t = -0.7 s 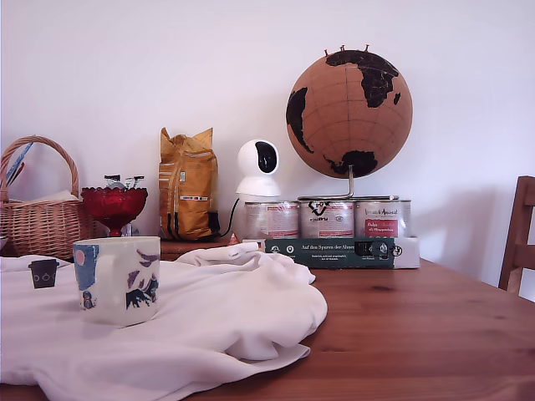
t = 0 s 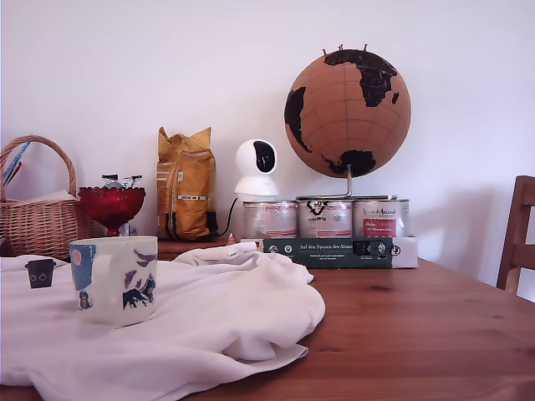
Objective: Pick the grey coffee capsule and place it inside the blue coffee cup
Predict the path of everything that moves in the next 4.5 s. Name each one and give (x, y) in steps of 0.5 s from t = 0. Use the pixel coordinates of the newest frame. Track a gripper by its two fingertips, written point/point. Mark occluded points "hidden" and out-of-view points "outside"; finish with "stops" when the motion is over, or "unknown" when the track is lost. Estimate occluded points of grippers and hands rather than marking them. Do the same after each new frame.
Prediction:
grey coffee capsule: (41, 273) (41, 273) (41, 273) (41, 273) (41, 273) (50, 267) (78, 175) (97, 187) (112, 231) (115, 247)
gripper: outside outside (12, 144)/(30, 141) (19, 230)/(59, 229) (37, 262)/(74, 262) (54, 280)/(71, 277) (87, 155)/(100, 149) (142, 203)/(155, 197) (120, 240)/(136, 235) (111, 253)/(138, 247)

